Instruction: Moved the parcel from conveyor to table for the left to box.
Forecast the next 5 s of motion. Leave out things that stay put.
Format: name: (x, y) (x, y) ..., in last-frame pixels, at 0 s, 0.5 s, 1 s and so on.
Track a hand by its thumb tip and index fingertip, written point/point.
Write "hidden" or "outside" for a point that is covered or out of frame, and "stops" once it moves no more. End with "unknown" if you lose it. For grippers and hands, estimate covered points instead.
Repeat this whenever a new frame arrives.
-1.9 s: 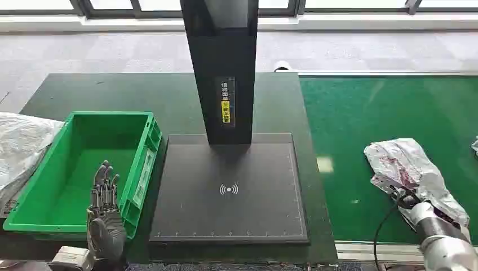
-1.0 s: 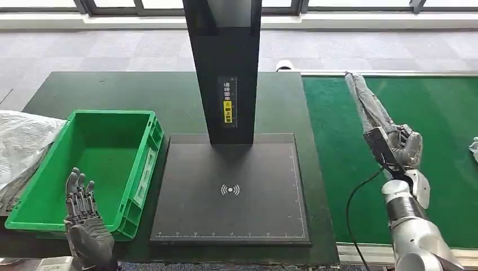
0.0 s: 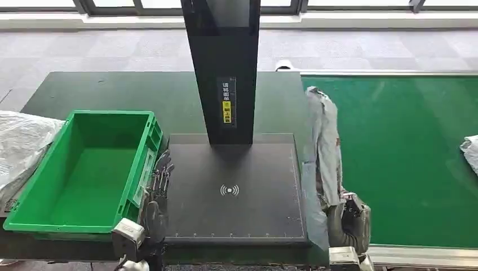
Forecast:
grey parcel bag with red print: (323, 166) (278, 169) (258, 168) (254, 168) (243, 174) (228, 190) (219, 207) stops
plump grey parcel bag with stain: (471, 153) (469, 156) (468, 158) (466, 160) (464, 162) (462, 165) (460, 167) (459, 169) (456, 172) (454, 174) (451, 175)
left robot hand: (152, 204)/(162, 156) (157, 202)/(168, 156) (151, 202)/(163, 154) (150, 203)/(162, 154) (149, 203)/(162, 153) (146, 202)/(159, 152) (144, 202)/(156, 150) (150, 194)/(155, 151) (208, 211)/(205, 167) (245, 223)/(241, 180) (243, 216)/(246, 204)
right robot hand: (334, 205)/(345, 195) (303, 199)/(308, 189) (290, 180)/(294, 171) (287, 178)/(290, 169) (273, 180)/(275, 165) (254, 207)/(275, 162) (254, 211)/(277, 165) (251, 215)/(274, 162) (360, 249)/(396, 182) (427, 270)/(470, 195) (424, 270)/(470, 192)

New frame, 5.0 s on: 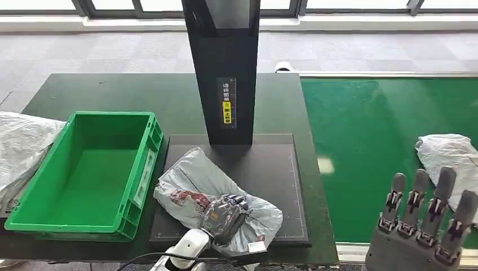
grey parcel bag with red print: (217, 206) (211, 212) (218, 209) (217, 198) (190, 207) (93, 166) hidden hidden (11, 120) (42, 120) (61, 120)
plump grey parcel bag with stain: (451, 175) (449, 177) (447, 178) (444, 178) (441, 179) (438, 180) (433, 180) (429, 180) (426, 180) (423, 180) (420, 180)
left robot hand: (243, 216)/(246, 204) (243, 216)/(246, 207) (240, 202)/(242, 193) (221, 183)/(223, 176) (177, 190)/(176, 180) (66, 166)/(60, 148) (31, 154)/(19, 139) (7, 137)/(0, 126) (17, 137)/(3, 115) (39, 119)/(24, 96) (51, 112)/(39, 90)
right robot hand: (424, 270)/(470, 192) (420, 270)/(467, 190) (424, 270)/(471, 191) (426, 270)/(472, 189) (433, 270)/(477, 188) (432, 270)/(476, 183) (406, 261)/(445, 165) (392, 245)/(428, 151) (383, 235)/(420, 147) (385, 234)/(421, 154) (389, 236)/(425, 159)

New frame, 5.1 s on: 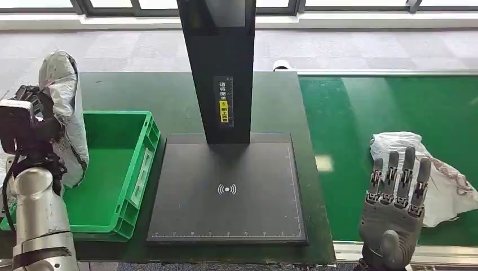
grey parcel bag with red print: (63, 120) (122, 146) stops
plump grey parcel bag with stain: (419, 180) (415, 180) (412, 180) (408, 180) (404, 180) (399, 180) (397, 181) (393, 181) (387, 182) (383, 182) (377, 181)
left robot hand: (52, 112)/(41, 90) (61, 117)/(15, 109) (54, 135)/(28, 126) (71, 196)/(71, 150) (87, 258)/(114, 174) (84, 258)/(86, 169) (103, 268)/(105, 178) (91, 267)/(127, 171) (89, 260)/(121, 169) (90, 258)/(121, 168) (96, 256)/(127, 167)
right robot hand: (390, 237)/(426, 159) (376, 224)/(406, 153) (369, 216)/(397, 151) (369, 214)/(404, 156) (370, 213)/(411, 162) (329, 177)/(368, 142) (350, 176)/(396, 159) (388, 216)/(439, 204) (419, 214)/(471, 199) (423, 213)/(475, 195) (403, 207)/(452, 188)

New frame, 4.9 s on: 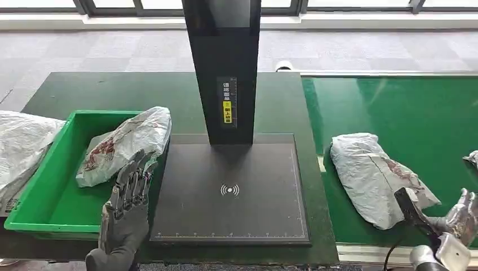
plump grey parcel bag with stain: (379, 182) (366, 178) (357, 177) (355, 175) (371, 162) (307, 156) (231, 173) (218, 181) (218, 186) (220, 190) (223, 194)
white parcel bag with brown stain: (473, 160) (471, 163) (469, 165) (467, 168) (466, 170) (464, 173) (463, 175) (461, 178) (459, 180) (457, 182) (455, 184)
left robot hand: (93, 258)/(125, 168) (105, 247)/(131, 163) (103, 243)/(127, 159) (96, 244)/(118, 158) (88, 250)/(106, 159) (89, 258)/(109, 162) (94, 260)/(116, 163) (96, 258)/(120, 162) (100, 252)/(125, 161) (112, 225)/(122, 152) (144, 204)/(134, 147)
right robot hand: (415, 210)/(468, 190) (358, 197)/(391, 178) (357, 194)/(383, 185) (367, 194)/(387, 189) (382, 186)/(403, 191) (329, 179)/(352, 180) (263, 189)/(285, 178) (248, 192)/(267, 174) (250, 200)/(272, 158) (256, 204)/(285, 154) (269, 208)/(303, 158)

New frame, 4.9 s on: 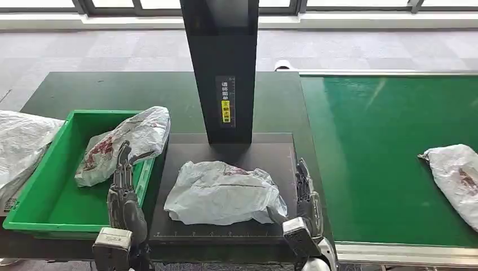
plump grey parcel bag with stain: (223, 194) (223, 194) (223, 194) (230, 198) (232, 198) (231, 189) (198, 180) (148, 160) (97, 146) (77, 143) (96, 149)
white parcel bag with brown stain: (456, 183) (453, 186) (451, 188) (448, 190) (446, 192) (443, 193) (441, 194) (437, 194) (433, 195) (430, 195) (427, 195)
left robot hand: (128, 204)/(123, 147) (207, 204)/(176, 150) (231, 220)/(220, 172) (235, 225)/(241, 190) (230, 215)/(241, 198) (207, 217)/(205, 195) (166, 213)/(143, 187) (123, 177)/(97, 166) (80, 152)/(52, 150) (68, 145)/(35, 144) (72, 150)/(38, 151)
right robot hand: (267, 209)/(302, 159) (275, 206)/(310, 153) (281, 210)/(318, 156) (283, 219)/(322, 158) (289, 216)/(330, 156) (292, 211)/(333, 152) (301, 214)/(344, 160) (313, 227)/(359, 174) (315, 226)/(361, 174) (306, 215)/(349, 162) (304, 215)/(346, 161)

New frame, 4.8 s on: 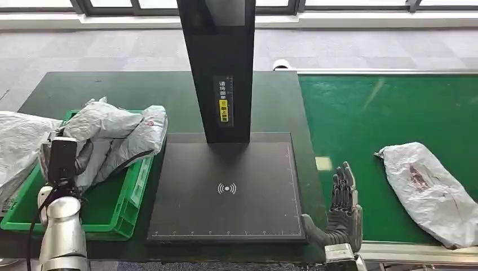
plump grey parcel bag with stain: (96, 145) (97, 154) (98, 161) stops
white parcel bag with brown stain: (428, 195) (425, 195) (421, 195) (417, 195) (413, 195) (409, 195) (404, 195) (396, 193) (362, 186) (352, 159) (373, 126)
left robot hand: (89, 143)/(49, 142) (48, 160)/(22, 165) (14, 191)/(2, 180) (57, 245)/(64, 168) (86, 259)/(102, 166) (86, 259)/(99, 168) (87, 255)/(93, 166) (95, 253)/(103, 168) (96, 255)/(104, 168) (72, 260)/(66, 174) (84, 270)/(74, 187)
right robot hand: (304, 216)/(346, 162) (304, 214)/(347, 160) (310, 207)/(359, 160) (358, 214)/(416, 187) (383, 224)/(440, 205) (388, 222)/(442, 210) (400, 225)/(432, 211) (392, 220)/(413, 210) (376, 215)/(396, 207) (369, 195)/(388, 187) (379, 177)/(407, 178)

